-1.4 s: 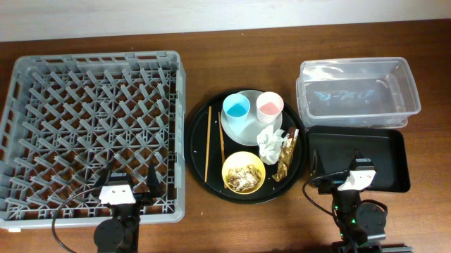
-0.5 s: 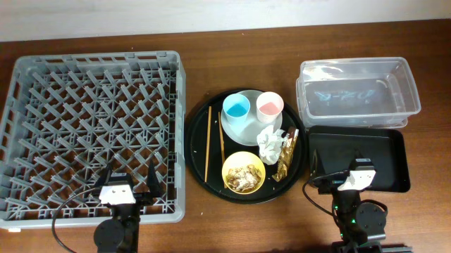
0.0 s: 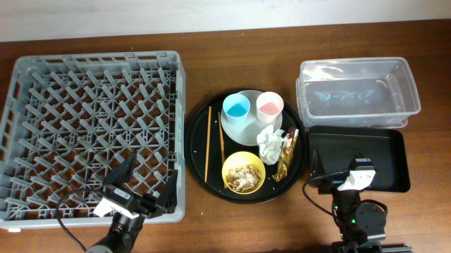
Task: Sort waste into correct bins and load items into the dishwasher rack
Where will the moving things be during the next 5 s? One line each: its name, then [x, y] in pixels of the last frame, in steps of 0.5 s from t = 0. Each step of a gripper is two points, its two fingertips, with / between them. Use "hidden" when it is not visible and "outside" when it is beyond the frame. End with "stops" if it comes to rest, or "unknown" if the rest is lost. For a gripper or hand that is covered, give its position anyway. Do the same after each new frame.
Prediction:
wooden chopstick: [208, 144] [208, 144] [208, 144] [208, 144] [208, 144] [208, 144] [186, 113] [175, 131] [168, 143] stops
robot's left gripper: [136, 151]/[174, 169] [141, 122]/[174, 121] [192, 134]/[203, 133] [202, 139]/[213, 140] [204, 137]/[211, 138] [209, 141]/[209, 141] [175, 110]/[175, 110] [165, 129]/[165, 129] [167, 122]/[181, 121] [224, 137]/[227, 137] [217, 139]/[227, 139]

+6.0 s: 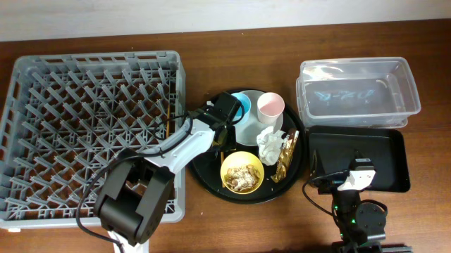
wooden chopstick: [222, 150] [222, 150] [220, 150] [218, 150] [218, 150] [217, 149] [209, 134] [179, 136] [173, 155] [174, 160] [174, 160]
robot's left gripper: [222, 144]/[223, 144] [214, 139]/[229, 138] [212, 151]/[225, 149] [217, 144]/[217, 144] [213, 138]/[221, 138] [215, 142]/[223, 141] [218, 139]/[218, 139] [168, 129]/[168, 129] [163, 136]/[174, 136] [162, 128]/[196, 127] [161, 135]/[197, 135]
robot's right gripper: [317, 151]/[353, 150] [317, 151]/[353, 150] [317, 151]/[353, 150] [317, 151]/[353, 150] [317, 151]/[353, 150] [317, 151]/[353, 150] [317, 151]/[353, 150] [317, 151]/[353, 150] [317, 151]/[353, 150] [317, 151]/[353, 150] [321, 143]/[362, 136]

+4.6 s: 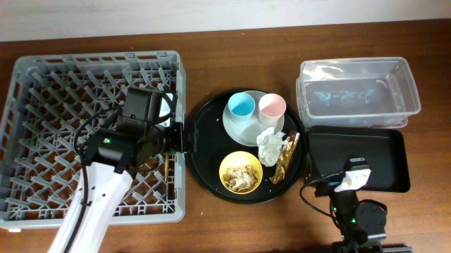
crumpled white napkin: [270, 147] [270, 147] [270, 147] hidden hidden [337, 98] [337, 98] [337, 98] [337, 98] [337, 98] hidden
gold foil wrapper: [285, 157] [285, 157] [285, 157] [288, 159] [289, 160] [289, 160] [289, 160] [289, 160] [289, 160] [288, 161] [291, 113]
robot's right gripper: [309, 155]/[344, 151] [304, 133]/[339, 125] [257, 151]/[290, 155] [265, 158]/[271, 158] [333, 95]/[333, 95] [316, 113]/[346, 127] [286, 160]/[301, 164] [279, 158]/[296, 160] [279, 160]/[296, 162] [282, 166]/[290, 168] [279, 129]/[279, 129]

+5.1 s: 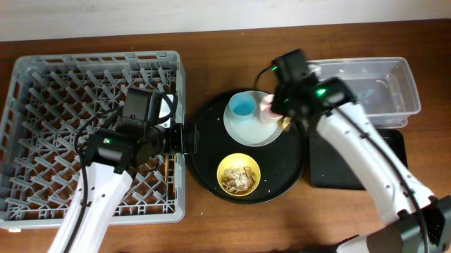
gold foil wrapper: [292, 101] [337, 112] [354, 116] stops
yellow bowl: [239, 175] [239, 175] [239, 175] [239, 175] [259, 170] [309, 156] [350, 144] [354, 139] [348, 142] [321, 150] [294, 159]
food scraps: [239, 180] [239, 180] [239, 180] [239, 180] hidden hidden [354, 150] [362, 155] [356, 164] [357, 162] [358, 161]
robot's left gripper: [161, 136]/[197, 135] [161, 136]/[197, 135] [157, 128]/[193, 126] [94, 141]/[128, 122] stops
robot's right gripper: [289, 105]/[289, 105] [343, 88]/[359, 106] [258, 142]/[279, 137] [210, 189]/[220, 183] [221, 185]/[222, 184] [252, 172]/[252, 172] [348, 130]/[348, 130] [352, 134]/[352, 134] [362, 135]/[362, 136] [358, 140]/[358, 140] [334, 135]/[334, 135]

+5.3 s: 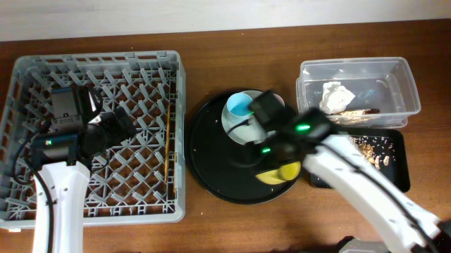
yellow bowl: [278, 164] [241, 180] [241, 180] [241, 179] [241, 173] stops
blue cup: [240, 108] [240, 108] [240, 108] [240, 108] hidden hidden hidden hidden hidden hidden [262, 113]
robot's left gripper: [94, 141]/[128, 122] [94, 141]/[128, 122] [94, 141]/[128, 122] [94, 141]/[128, 122] [94, 141]/[128, 123] [94, 141]/[128, 123] [94, 141]/[128, 123] [94, 141]/[128, 123] [94, 141]/[128, 123] [94, 141]/[128, 123] [160, 119]/[180, 121]
robot's right gripper: [254, 164]/[254, 164] [218, 190]/[229, 183] [239, 184]/[239, 184] [242, 166]/[243, 165] [217, 120]/[235, 110] [225, 117]/[232, 111] [225, 112]/[233, 106] [230, 109]/[238, 103] [235, 111]/[235, 110] [250, 99]/[251, 99] [271, 122]/[271, 122]

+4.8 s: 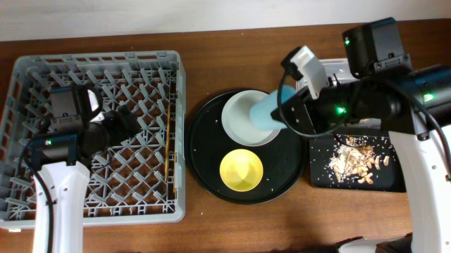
blue cup: [272, 110] [248, 118] [225, 128] [224, 121] [227, 115] [235, 113] [231, 117] [210, 124] [172, 129] [137, 136] [123, 147]
robot's left gripper: [104, 137]/[137, 119] [193, 121]/[192, 138] [209, 125]/[204, 148] [210, 125]/[205, 154] [214, 123]/[209, 157] [206, 101]/[215, 132] [211, 107]/[214, 138] [225, 116]/[227, 144] [202, 110]/[207, 124] [116, 153]/[136, 146] [115, 158]/[134, 151]
robot's right gripper: [274, 117]/[274, 117] [257, 125]/[257, 125] [242, 135]/[242, 135] [235, 129]/[235, 129] [250, 114]/[250, 114] [249, 118]/[249, 118] [238, 129]/[238, 129] [238, 127]/[238, 127] [257, 122]/[247, 106] [274, 127]/[293, 119] [274, 132]/[296, 124]

